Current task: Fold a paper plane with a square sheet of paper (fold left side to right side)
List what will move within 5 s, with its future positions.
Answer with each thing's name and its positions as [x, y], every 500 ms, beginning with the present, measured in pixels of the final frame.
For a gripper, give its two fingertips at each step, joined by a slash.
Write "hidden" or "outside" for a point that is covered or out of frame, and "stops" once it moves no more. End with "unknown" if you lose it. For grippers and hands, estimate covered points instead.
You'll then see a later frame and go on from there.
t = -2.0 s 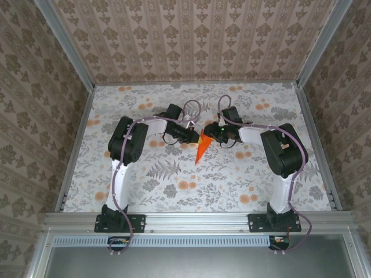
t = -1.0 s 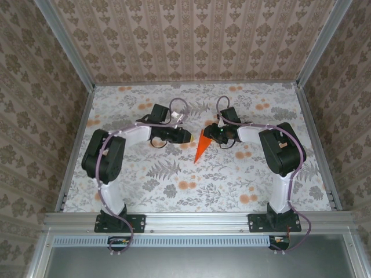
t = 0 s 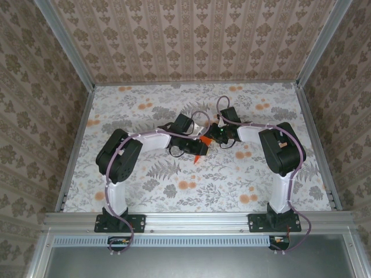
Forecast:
robot's right gripper: [205, 135]/[210, 138] [205, 135]/[210, 138] [205, 135]/[210, 138] [206, 135]/[210, 137] [205, 141]/[206, 142] [202, 145]/[203, 146] [204, 143]/[205, 143] [209, 136]/[210, 137] [216, 131]/[217, 131] [219, 126]/[220, 127] [204, 142]/[205, 142]

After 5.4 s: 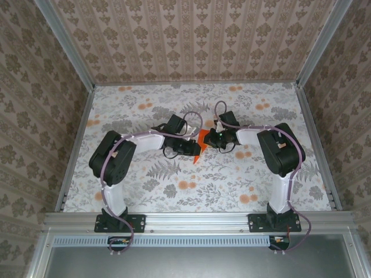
robot's left gripper: [199, 154]/[201, 154] [201, 159]/[203, 159] [199, 160]/[201, 160] [197, 161]/[200, 161] [197, 162]/[199, 161] [195, 165]/[197, 165] [196, 161]/[198, 161] [199, 160]/[201, 160] [194, 167]/[196, 167] [180, 145]/[186, 145] [168, 142]/[176, 142]
robot's right gripper: [204, 143]/[205, 143] [204, 143]/[205, 143] [204, 143]/[205, 143] [204, 143]/[205, 143] [204, 143]/[205, 143] [205, 143]/[205, 144] [205, 143]/[205, 144] [204, 143]/[205, 144] [204, 142]/[206, 143] [209, 131]/[218, 133] [205, 145]/[212, 146]

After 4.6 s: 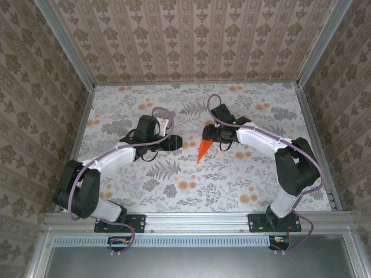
orange folded paper plane: [206, 141] [206, 141] [204, 146] [202, 150] [201, 153] [201, 153] [201, 153] [200, 153] [200, 153] [202, 149] [206, 138]
robot's left gripper: [176, 142]/[183, 143] [166, 141]/[173, 140] [156, 138]/[165, 136] [153, 138]/[163, 137] [143, 139]/[159, 135] [137, 140]/[153, 136] stops
robot's right gripper: [206, 135]/[217, 137] [207, 145]/[209, 145] [196, 144]/[196, 144] [206, 157]/[209, 158] [205, 153]/[212, 153] [195, 162]/[204, 161] [197, 164]/[207, 162] [196, 162]/[209, 160] [196, 163]/[205, 162] [201, 162]/[202, 162] [209, 136]/[209, 136]

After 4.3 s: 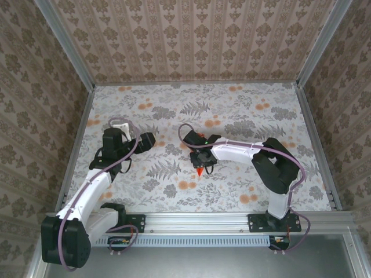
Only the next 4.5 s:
orange folded paper plane: [200, 153] [205, 142] [209, 131] [213, 122] stops
robot's left gripper: [136, 141]/[152, 136] [135, 142]/[151, 138] [135, 143]/[151, 139] [136, 144]/[152, 139] [137, 143]/[153, 139] [137, 138]/[153, 133] [119, 129]/[138, 123] [100, 141]/[122, 136] [105, 140]/[125, 138] [115, 136]/[135, 136]
robot's right gripper: [198, 163]/[203, 162] [204, 153]/[204, 153] [215, 131]/[215, 131] [212, 133]/[215, 133] [211, 133]/[216, 133] [211, 129]/[218, 129] [231, 126]/[247, 126] [259, 138]/[281, 143] [256, 136]/[277, 139] [249, 128]/[269, 129]

